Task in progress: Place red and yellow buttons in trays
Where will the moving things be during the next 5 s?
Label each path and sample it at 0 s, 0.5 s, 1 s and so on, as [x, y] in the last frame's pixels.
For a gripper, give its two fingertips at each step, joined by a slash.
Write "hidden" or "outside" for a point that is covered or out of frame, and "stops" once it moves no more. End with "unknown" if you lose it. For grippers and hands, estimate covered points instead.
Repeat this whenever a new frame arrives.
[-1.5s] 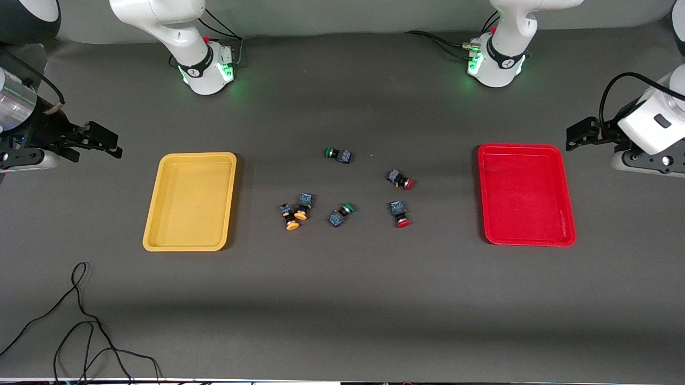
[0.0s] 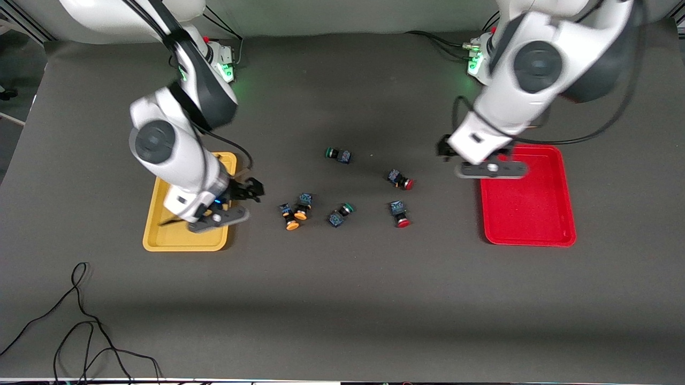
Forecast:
yellow push button: [289, 217] [289, 217] [289, 217] [289, 217] [282, 220] [219, 210] [191, 183] [198, 176] stops
red push button: [400, 180] [400, 180] [400, 180] hidden hidden hidden [485, 171] [528, 181] [507, 191] [507, 191] hidden
robot's left gripper: [448, 159]/[486, 159] [419, 170]/[450, 157] [394, 189]/[413, 167] [390, 194]/[406, 174] [390, 189]/[403, 176] [400, 188]/[409, 180] [471, 176]/[484, 171] [523, 185]/[537, 183] [500, 192]/[515, 192] [509, 187]/[541, 187] [477, 188]/[511, 189]
robot's right gripper: [223, 209]/[256, 200] [256, 219]/[284, 210] [265, 212]/[291, 204] [271, 212]/[294, 205] [277, 212]/[286, 209] [221, 201]/[232, 200] [185, 172]/[195, 172] [176, 169]/[201, 170] [226, 195]/[253, 199] [281, 206]/[306, 216] [299, 202]/[318, 209]

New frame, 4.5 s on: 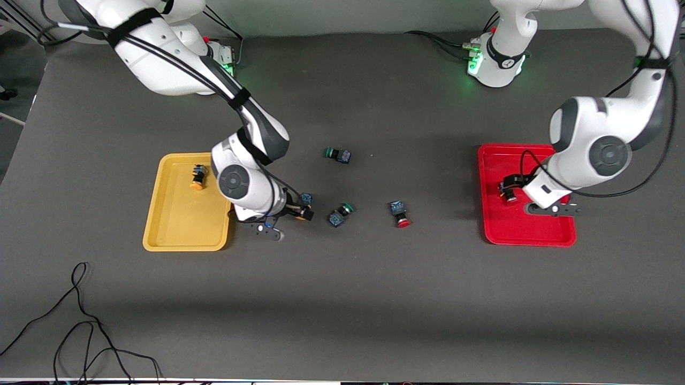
yellow push button: [304, 206] [304, 206] [290, 210] [218, 213] [193, 216] [197, 217] stops
red push button: [399, 214] [399, 214] [399, 214] hidden hidden hidden [489, 202] [536, 199] [543, 200] stops
robot's left gripper: [510, 186]/[541, 187] [475, 189]/[508, 188] [406, 200]/[436, 191] [392, 211]/[419, 202] [390, 214]/[410, 207] [397, 218]/[408, 213] [465, 208]/[479, 205] [542, 199]/[555, 199] [538, 196]/[559, 198] [563, 184]/[599, 185] [577, 158]/[618, 160]
robot's right gripper: [282, 206]/[307, 216] [300, 202]/[318, 209] [289, 203]/[300, 207] [192, 212]/[206, 212] [182, 214]/[204, 213] [124, 195]/[160, 196] [90, 176]/[127, 176] [72, 168]/[109, 164] [72, 164]/[109, 160] [71, 163]/[108, 160] [76, 164]/[114, 160]

